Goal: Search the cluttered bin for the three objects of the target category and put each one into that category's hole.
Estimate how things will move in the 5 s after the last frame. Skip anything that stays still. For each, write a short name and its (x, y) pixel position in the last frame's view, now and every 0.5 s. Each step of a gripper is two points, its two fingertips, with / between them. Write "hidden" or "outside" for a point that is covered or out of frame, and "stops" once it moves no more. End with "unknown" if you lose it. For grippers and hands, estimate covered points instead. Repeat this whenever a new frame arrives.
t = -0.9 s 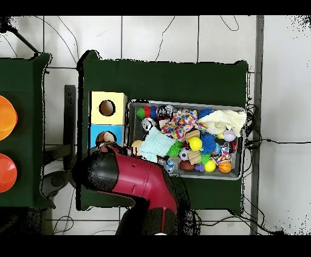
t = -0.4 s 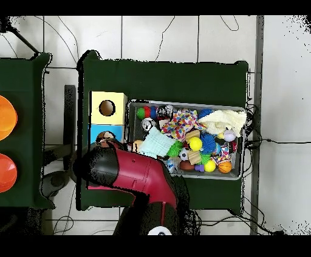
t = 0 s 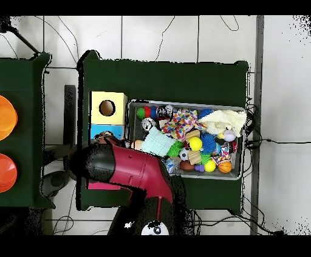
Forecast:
gripper: (120, 139)/(120, 139) (112, 141)/(112, 141) (107, 143)/(107, 143) (108, 143)/(108, 143) (117, 145)/(117, 145) (118, 147)/(118, 147) (114, 150)/(114, 150) (114, 152)/(114, 152) (118, 151)/(118, 151) stops

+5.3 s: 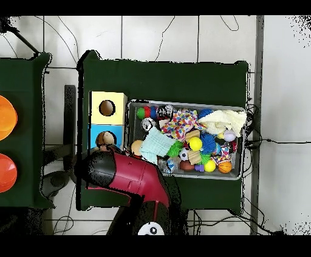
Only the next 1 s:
gripper: (120, 150)/(120, 150) (124, 149)/(124, 149) (128, 148)/(128, 148)

